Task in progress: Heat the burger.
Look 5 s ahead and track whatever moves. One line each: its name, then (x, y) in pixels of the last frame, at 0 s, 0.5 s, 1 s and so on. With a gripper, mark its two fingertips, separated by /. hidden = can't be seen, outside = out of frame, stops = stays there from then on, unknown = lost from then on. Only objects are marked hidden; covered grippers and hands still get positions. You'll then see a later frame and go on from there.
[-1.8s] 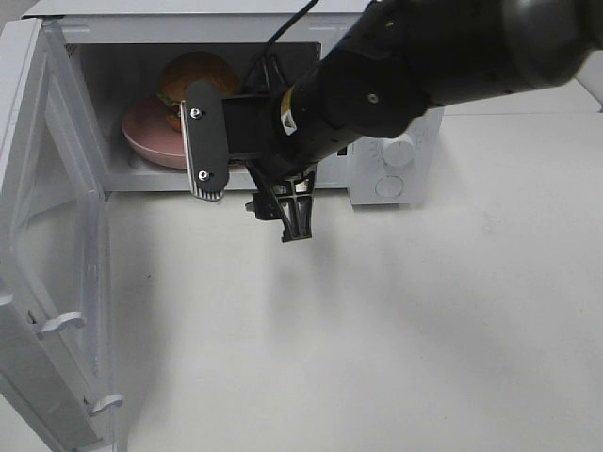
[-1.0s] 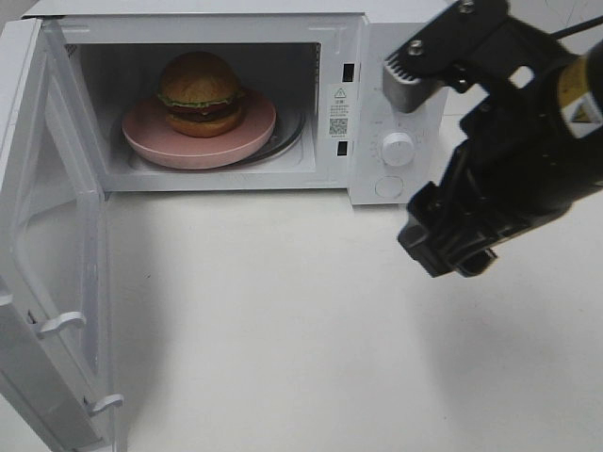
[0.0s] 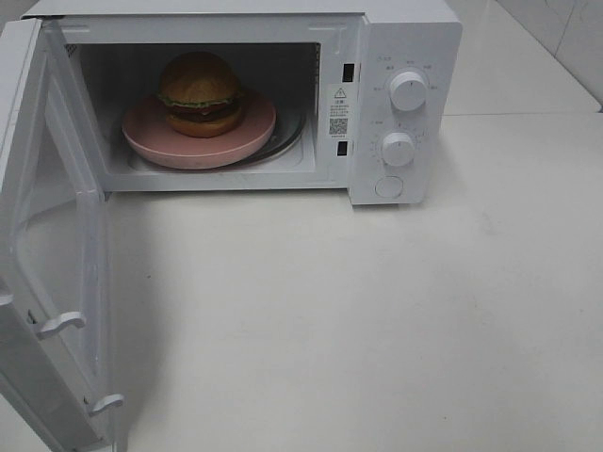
white microwave door: (45, 243) (45, 243) (45, 243) (45, 243) (45, 243) (45, 243) (45, 243) (45, 243) (45, 243) (73, 233) (127, 200)
left gripper: outside outside outside outside outside outside outside outside outside (17, 186)/(21, 194) (75, 178)/(79, 185)

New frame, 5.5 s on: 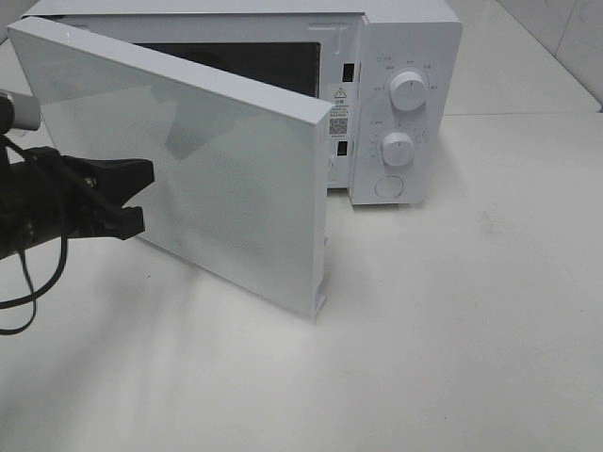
white microwave door: (187, 162) (197, 138) (205, 118) stops
left gripper: (147, 167)/(152, 173) (212, 131)/(218, 137) (272, 101)/(278, 106) (297, 93)/(302, 97) (305, 105)/(311, 110) (304, 209)/(309, 215) (165, 233)/(171, 239) (43, 209)/(50, 214) outside outside outside

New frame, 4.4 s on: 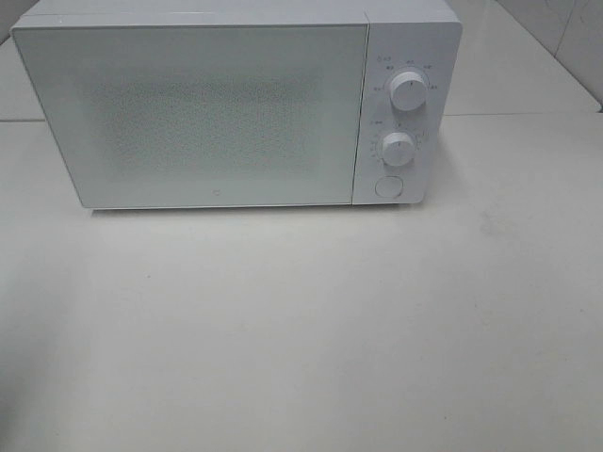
right gripper: outside outside outside outside outside outside outside outside outside (506, 94)/(554, 86) (497, 124)/(576, 119)

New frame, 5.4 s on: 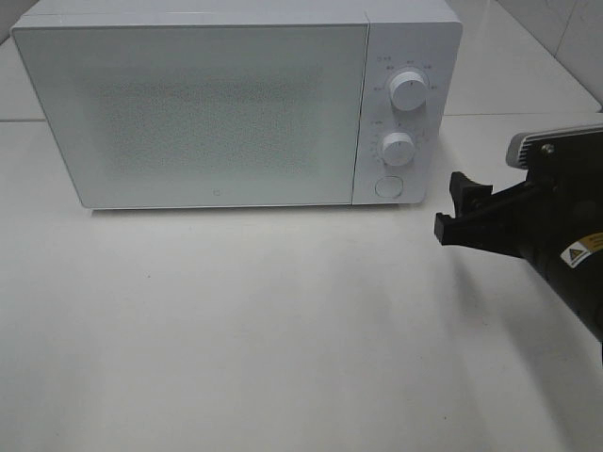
right gripper: (456, 180)/(533, 177) (409, 179)/(484, 179) (386, 162)/(455, 162) (378, 156)/(446, 156) (367, 151)/(432, 151) (365, 149)/(428, 149) (362, 147)/(424, 147) (370, 147)/(419, 147) (380, 146)/(414, 148) (386, 140)/(408, 156) (395, 133)/(399, 165)

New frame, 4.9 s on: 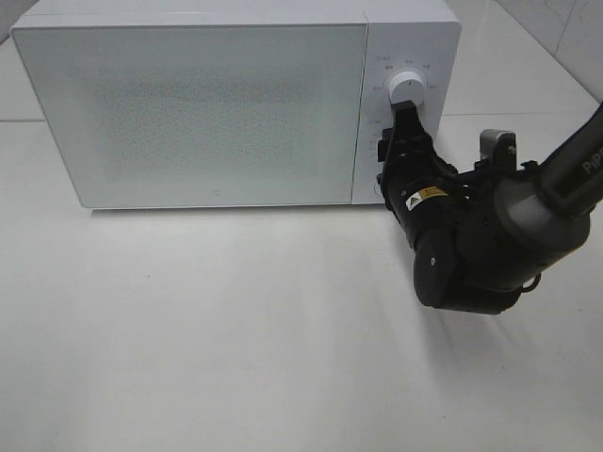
right gripper: (394, 133)/(400, 165) (399, 133)/(392, 165) (399, 133)/(392, 165) (396, 131)/(386, 172) (391, 115)/(391, 181) (366, 166)/(383, 201) (347, 207)/(377, 217) outside outside outside outside

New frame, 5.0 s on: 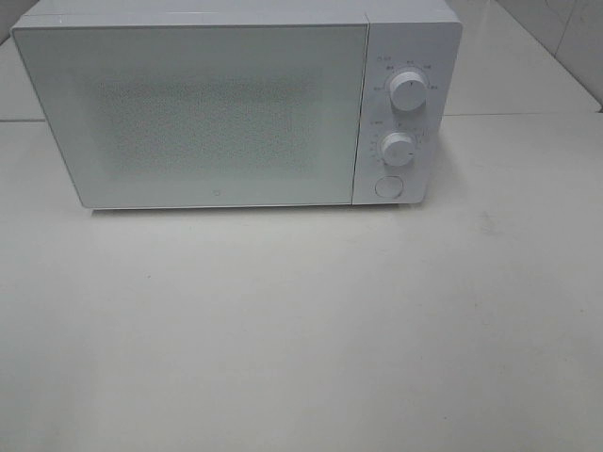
right gripper: outside outside outside outside outside outside (567, 68)/(575, 56) (528, 114)/(535, 105) (464, 177)/(470, 173) (393, 202)/(399, 201) (396, 188)/(403, 186)

